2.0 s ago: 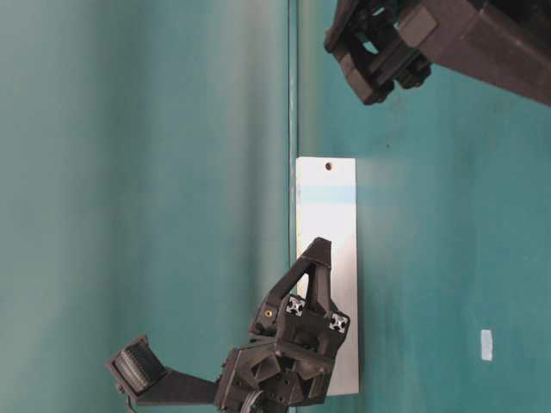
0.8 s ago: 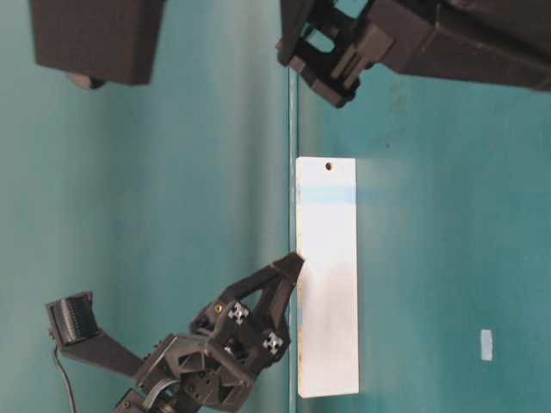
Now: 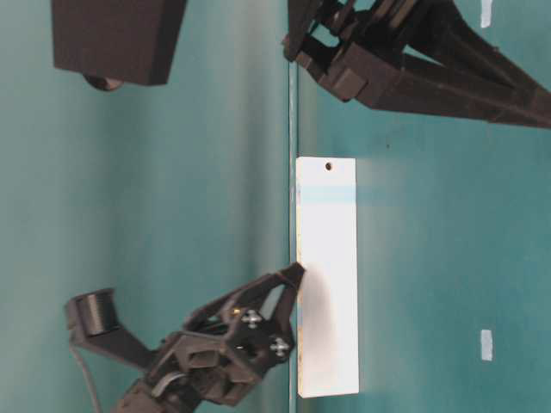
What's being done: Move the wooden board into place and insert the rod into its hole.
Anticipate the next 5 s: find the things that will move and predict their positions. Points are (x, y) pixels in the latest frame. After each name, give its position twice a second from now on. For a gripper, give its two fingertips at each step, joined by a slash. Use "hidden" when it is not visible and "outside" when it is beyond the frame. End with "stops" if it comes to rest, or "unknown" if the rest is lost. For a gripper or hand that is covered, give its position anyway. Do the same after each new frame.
white wooden board with blue tape: (327, 276) (327, 276) (324, 280) (328, 260) (334, 225) (341, 190) (398, 186) (431, 182) (444, 177) stops
left gripper: (300, 267)/(294, 268) (355, 287)/(342, 287) (343, 289)/(337, 290) (348, 271)/(341, 273) (356, 239)/(349, 242) (365, 207)/(357, 212) (425, 203)/(416, 208) (460, 201)/(450, 206) (476, 197)/(466, 202) (480, 198)/(461, 208) (469, 210)/(441, 219)

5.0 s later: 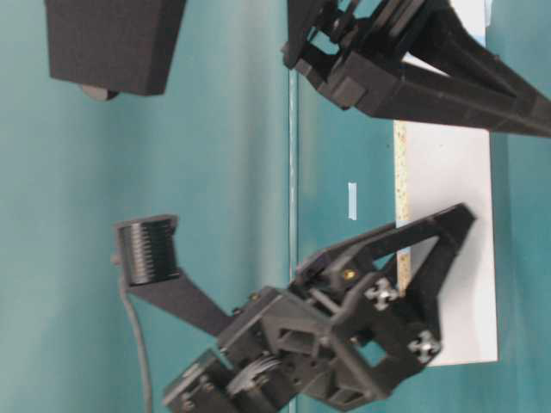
left gripper: (469, 210)/(441, 219) (465, 219)/(427, 229) (475, 235)/(435, 242) (485, 250)/(446, 255) (487, 253)/(447, 258) (489, 256)/(449, 261) stops
right gripper: (549, 129)/(549, 124) (549, 139)/(549, 134) (549, 100)/(530, 165) (549, 230)/(549, 225) outside outside outside outside outside outside outside

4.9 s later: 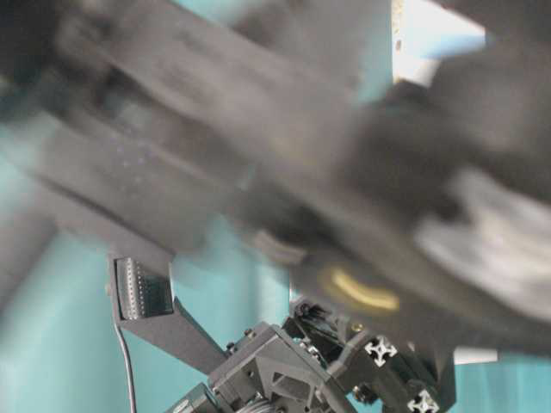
small wooden dowel rod: hidden hidden (217, 64) (222, 47) (260, 38) (296, 30) (304, 38) (310, 42) (339, 62) (380, 61) (385, 57)
left gripper: (490, 257)/(449, 262) (491, 258)/(450, 262) (492, 259)/(450, 262) (491, 259)/(450, 262) (483, 256)/(445, 260) (475, 252)/(441, 257) (480, 214)/(454, 224) (474, 215)/(462, 220) stops
right gripper: outside outside (192, 98)/(203, 89) (198, 75)/(210, 68) (235, 61)/(247, 55) (271, 49)/(282, 42) (279, 56)/(290, 50) (285, 60)/(296, 54) (316, 78)/(327, 71) (355, 82)/(367, 75) (364, 79)/(376, 73)

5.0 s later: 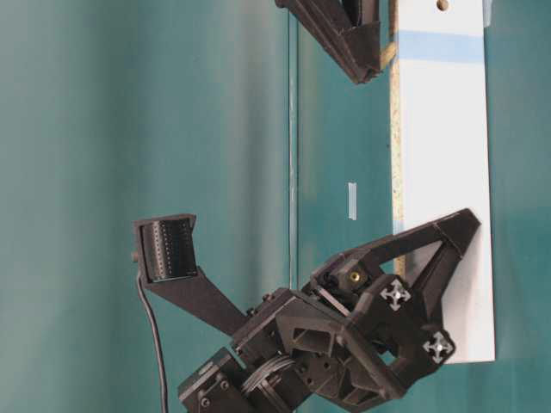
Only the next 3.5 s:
small wooden dowel rod: (385, 57) (382, 50) (380, 43) (383, 44) hidden hidden hidden hidden
right gripper: (364, 80)/(376, 73) (356, 65)/(368, 59) (353, 50)/(365, 44) (359, 49)/(371, 42) (375, 55)/(387, 49) (383, 59)/(395, 53) (385, 63)/(397, 57) (386, 66)/(398, 60)

